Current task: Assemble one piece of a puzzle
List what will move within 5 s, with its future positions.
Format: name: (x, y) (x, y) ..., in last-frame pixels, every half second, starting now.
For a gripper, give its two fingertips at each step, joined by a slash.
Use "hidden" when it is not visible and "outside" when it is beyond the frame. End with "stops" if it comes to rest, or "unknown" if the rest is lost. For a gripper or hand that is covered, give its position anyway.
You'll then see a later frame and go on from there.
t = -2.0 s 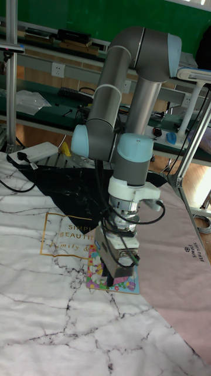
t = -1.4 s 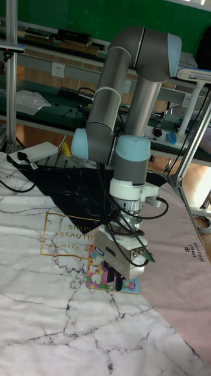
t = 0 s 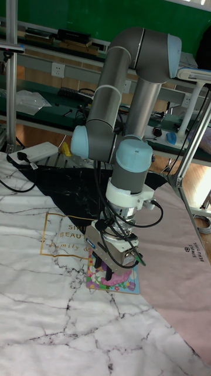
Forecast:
black two-finger gripper: (107, 280)/(97, 268) (106, 280)/(98, 266) (101, 285)/(102, 269) (98, 289)/(107, 270) (98, 283)/(111, 265) (107, 278)/(122, 261) (114, 277)/(130, 262) (116, 279)/(133, 264) (113, 279)/(131, 265) (111, 278)/(130, 265) (110, 278)/(129, 265)

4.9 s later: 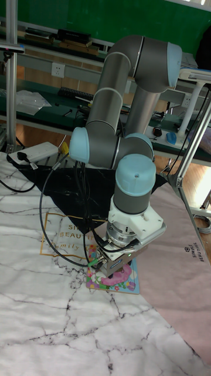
black two-finger gripper: (110, 278)/(129, 265) (110, 278)/(129, 265) (110, 278)/(129, 265) (109, 277)/(128, 264) (108, 276)/(128, 263) (107, 275)/(125, 263) (106, 274)/(123, 264) (105, 274)/(122, 263) (105, 273)/(122, 263) stops

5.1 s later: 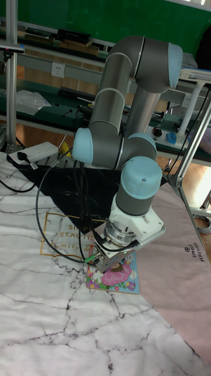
black two-finger gripper: (103, 272)/(120, 262) (103, 272)/(120, 262) (103, 273)/(120, 262) (104, 273)/(120, 262) (104, 276)/(121, 266) (106, 278)/(122, 267) (107, 279)/(123, 268) (107, 279)/(123, 268) (106, 278)/(123, 267) (106, 278)/(123, 267) (105, 277)/(122, 266)

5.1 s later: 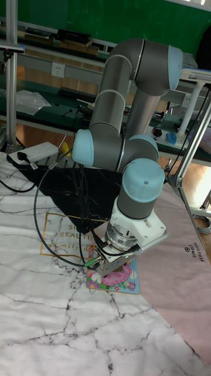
black two-finger gripper: (105, 277)/(122, 266) (103, 277)/(122, 266) (101, 276)/(121, 265) (100, 276)/(122, 265) (101, 275)/(122, 264) (101, 274)/(122, 263) (101, 273)/(122, 262) (102, 272)/(124, 261) (101, 274)/(124, 264) (97, 271)/(121, 263) (94, 268)/(117, 262)

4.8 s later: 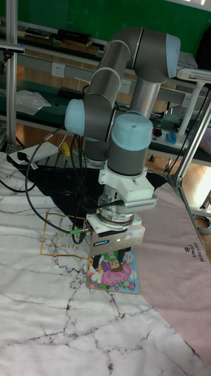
black two-finger gripper: (95, 268)/(119, 262) (93, 268)/(114, 263) (90, 267)/(109, 264) (93, 274)/(113, 271) (94, 277)/(114, 274) (92, 274)/(112, 273) (91, 271)/(110, 270) (92, 266)/(111, 265) (94, 262)/(112, 261) (90, 256)/(108, 255) (83, 249)/(100, 249)

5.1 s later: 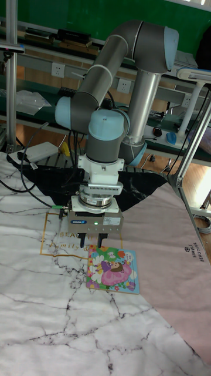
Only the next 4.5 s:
black two-finger gripper: (82, 247)/(99, 247) (85, 249)/(107, 247) (85, 250)/(108, 248) (84, 250)/(104, 249) (85, 249)/(101, 249) (88, 249)/(99, 249) (91, 249)/(96, 249) (90, 248)/(94, 249) (88, 248)/(93, 248) (86, 247)/(91, 248)

